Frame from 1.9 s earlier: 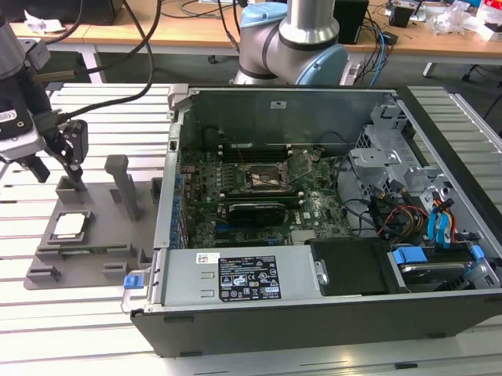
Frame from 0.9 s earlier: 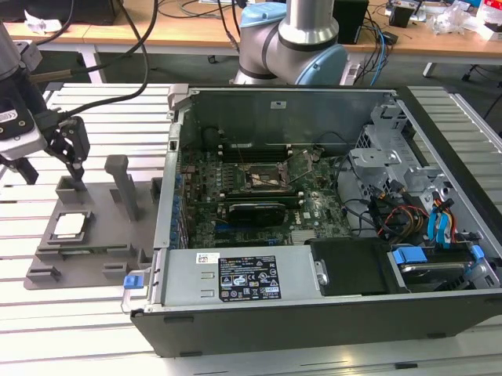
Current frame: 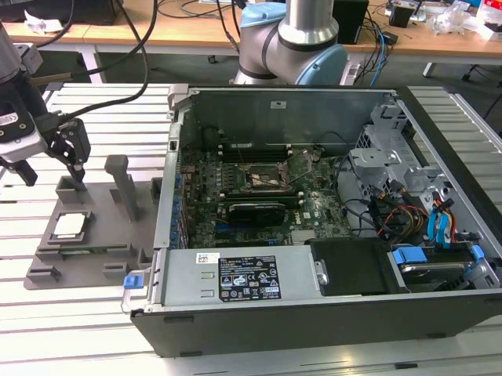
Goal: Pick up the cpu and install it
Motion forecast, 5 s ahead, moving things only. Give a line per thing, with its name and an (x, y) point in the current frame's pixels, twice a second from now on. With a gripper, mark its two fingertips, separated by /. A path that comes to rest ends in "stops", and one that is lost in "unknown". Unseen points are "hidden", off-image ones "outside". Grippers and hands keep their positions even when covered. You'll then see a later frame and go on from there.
gripper: (80, 180)/(37, 183) (81, 182)/(38, 184) (81, 183)/(39, 185) (82, 185)/(40, 187) (83, 186)/(41, 188) (84, 187)/(42, 190) (85, 189)/(43, 192) (86, 191)/(44, 194) (86, 193)/(45, 196) stops

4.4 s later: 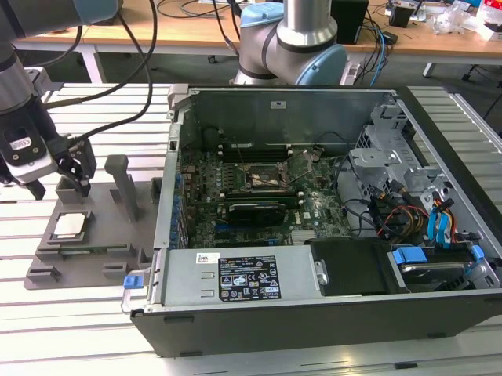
gripper: (86, 194)/(45, 196) (86, 196)/(45, 198) (87, 199)/(47, 201) (86, 204)/(45, 206) (85, 206)/(44, 209) (86, 210)/(46, 213) (86, 214)/(47, 217) (88, 219)/(50, 222) (90, 222)/(52, 226) stops

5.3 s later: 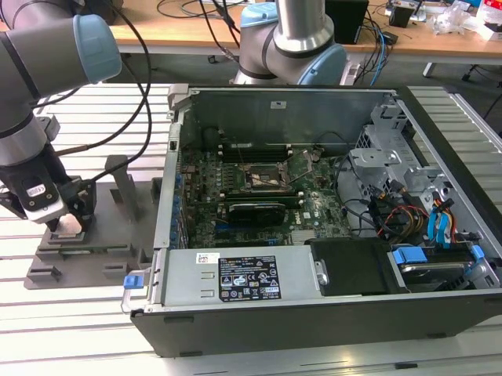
square silver CPU: (70, 224) (70, 224) (69, 223) (68, 222) (67, 221) (66, 220) (66, 218) (64, 217) (64, 216) (63, 215) (61, 212)
gripper: (88, 226)/(57, 228) (87, 226)/(60, 229) (87, 226)/(60, 229) (87, 226)/(60, 228) (86, 224)/(58, 226) (85, 222)/(57, 224) (84, 221)/(56, 223) (83, 220)/(55, 222) (82, 218)/(54, 220) stops

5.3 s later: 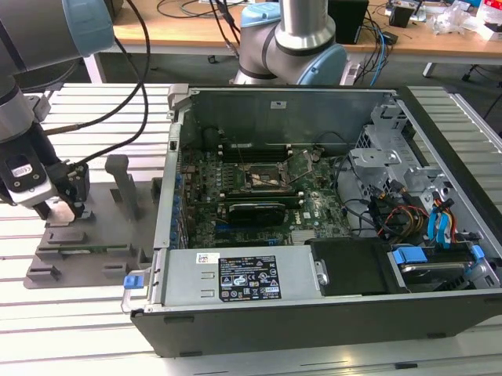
square silver CPU: (60, 211) (59, 210) (58, 207) (56, 204) (54, 202) (53, 199) (51, 196) (49, 193) (45, 188) (42, 183) (41, 180)
gripper: (80, 214)/(51, 216) (79, 212)/(50, 215) (78, 210)/(48, 212) (76, 208)/(46, 210) (74, 204)/(44, 206) (73, 202)/(43, 204) (71, 199)/(41, 201) (70, 195)/(39, 197) (67, 191)/(36, 193) (65, 185)/(33, 187) (63, 182)/(31, 184)

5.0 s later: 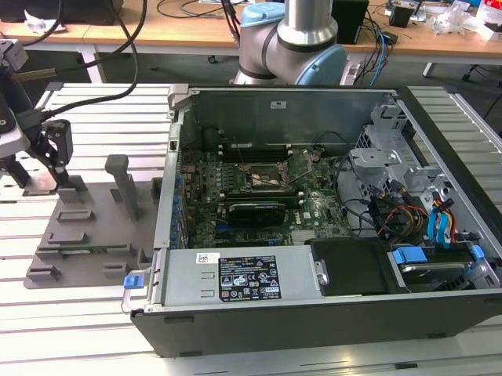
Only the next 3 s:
square silver CPU: (41, 180) (39, 177) (36, 172) (33, 167) (31, 162) (29, 158) (27, 153)
gripper: (63, 182)/(31, 184) (62, 180)/(29, 182) (59, 175)/(26, 177) (57, 171)/(24, 173) (54, 165)/(20, 167) (53, 161)/(18, 163) (52, 158)/(17, 160)

